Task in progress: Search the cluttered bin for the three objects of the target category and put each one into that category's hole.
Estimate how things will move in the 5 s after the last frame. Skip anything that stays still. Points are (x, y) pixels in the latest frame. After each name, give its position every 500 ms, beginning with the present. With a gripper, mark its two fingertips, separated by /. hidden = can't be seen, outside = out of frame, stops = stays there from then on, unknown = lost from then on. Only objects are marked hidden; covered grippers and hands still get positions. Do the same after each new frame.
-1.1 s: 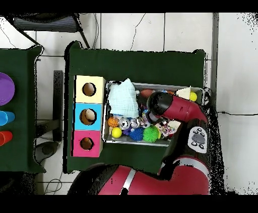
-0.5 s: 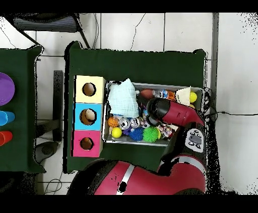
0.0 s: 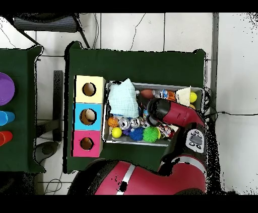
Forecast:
green spiky ball: hidden hidden hidden hidden (120, 99) hidden hidden (117, 109) (113, 113) (109, 117) (109, 120)
gripper: (160, 120)/(161, 121) (161, 118)/(161, 118) (156, 109)/(156, 109) (145, 103)/(145, 104) (121, 108)/(122, 108) (107, 112)/(108, 113) (110, 115)/(111, 115) (111, 118)/(112, 119) (106, 129)/(107, 129) (104, 131)/(105, 132) (106, 132)/(106, 133)

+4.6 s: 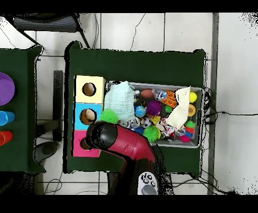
green spiky ball: (109, 117) (109, 120) (110, 126) (110, 130) (110, 131) (110, 131) (110, 131) (110, 131) (110, 131) (110, 131) hidden
gripper: (106, 131)/(106, 131) (105, 133)/(105, 134) (99, 136)/(100, 137) (93, 142)/(94, 143) (92, 143)/(93, 144) (90, 141)/(95, 147) (87, 145)/(93, 152) (88, 146)/(93, 153) (88, 150)/(95, 156) (97, 134)/(104, 140) (110, 114)/(117, 119)

